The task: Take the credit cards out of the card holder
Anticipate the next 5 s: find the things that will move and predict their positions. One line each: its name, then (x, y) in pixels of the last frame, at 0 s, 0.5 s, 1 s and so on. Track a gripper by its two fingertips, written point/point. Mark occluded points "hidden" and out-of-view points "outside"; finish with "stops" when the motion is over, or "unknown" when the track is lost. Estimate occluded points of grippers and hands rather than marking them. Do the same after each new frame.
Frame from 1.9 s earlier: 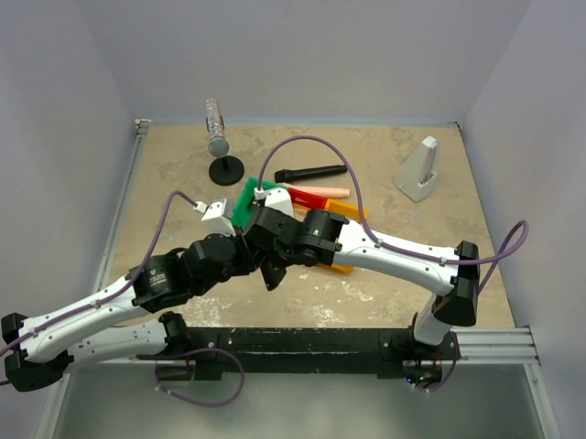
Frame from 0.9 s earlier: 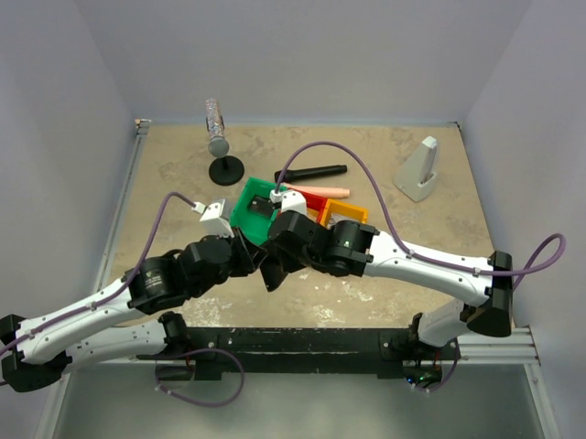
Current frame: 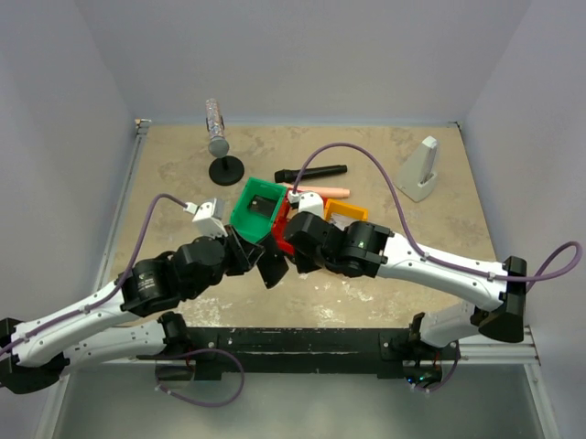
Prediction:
black card holder: (270, 261) (266, 260) (279, 280) (289, 296) (295, 311) (295, 309) (293, 310) (285, 312) (279, 305) (278, 298) (278, 291)
robot's left gripper: (258, 247)/(261, 247) (253, 248)/(256, 248) (270, 265)/(272, 268) (284, 289)/(283, 293) (287, 293)/(286, 296) (284, 294)/(282, 298) (288, 289)/(286, 292) (287, 290)/(285, 294) (283, 280)/(282, 284) (282, 274)/(281, 277) (280, 267)/(279, 271)
robot's right gripper: (298, 257)/(298, 257) (303, 259)/(320, 252) (284, 289)/(290, 283) (313, 289)/(320, 280) (318, 299)/(324, 282) (313, 302)/(318, 284) (305, 303)/(310, 285) (294, 313)/(296, 300) (293, 301)/(295, 294) (292, 294)/(298, 282) (288, 287)/(292, 277)

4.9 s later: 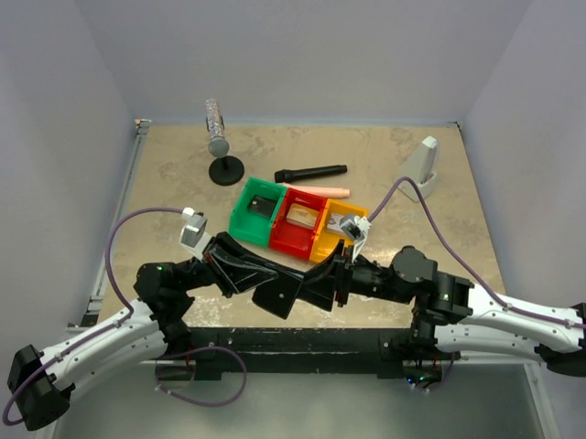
black card holder: (277, 294) (279, 285) (287, 276) (301, 271) (307, 275) (303, 275) (302, 281) (303, 285) (304, 288) (301, 289) (298, 287)
robot's left gripper: (281, 269)/(279, 272) (279, 264)/(277, 268) (285, 267)/(281, 281) (289, 261)/(292, 279) (298, 264)/(306, 285) (299, 268)/(304, 276) (298, 272)/(298, 273) (300, 276)/(301, 277) (294, 272)/(301, 287) (291, 273)/(302, 286) (282, 269)/(296, 283)
robot's right gripper: (289, 289)/(294, 278) (287, 283)/(287, 283) (299, 273)/(299, 273) (314, 271)/(314, 271) (318, 272)/(318, 272) (318, 273)/(318, 273) (318, 277)/(324, 273) (314, 278)/(322, 274) (317, 281)/(318, 280) (307, 286)/(308, 285) (310, 277)/(311, 277)

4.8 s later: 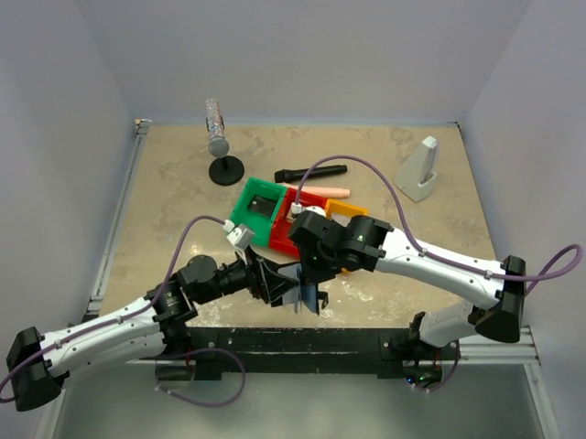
black card holder: (299, 287) (296, 286) (293, 284) (288, 277) (297, 294) (304, 292) (305, 293) (302, 293) stops
black credit card: hidden hidden (280, 284) (274, 280) (284, 295) (292, 294) stops
robot's left gripper: (284, 268)/(298, 281) (284, 271)/(296, 283) (287, 277)/(287, 277) (275, 271)/(275, 271) (286, 289)/(286, 289) (294, 287)/(294, 287) (289, 288)/(295, 288) (268, 282)/(280, 283) (281, 285)/(284, 286) (283, 295)/(283, 295) (278, 298)/(278, 298)
robot's right gripper: (307, 279)/(308, 278) (311, 274)/(312, 274) (309, 280)/(311, 279) (321, 282)/(337, 273) (311, 287)/(317, 283) (304, 288)/(305, 288) (308, 297)/(308, 297) (308, 295)/(308, 295) (301, 283)/(308, 280) (295, 294)/(302, 290) (289, 299)/(298, 295)

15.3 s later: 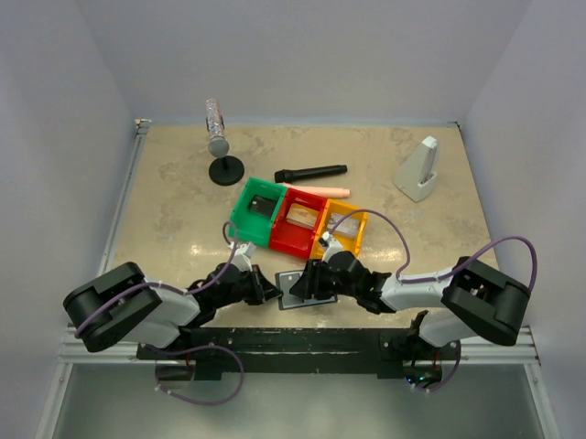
black credit card: (292, 290) (291, 289) (290, 288) (290, 288) (290, 288) (291, 290) (292, 291) (295, 292) (298, 292) (301, 292) (304, 291)

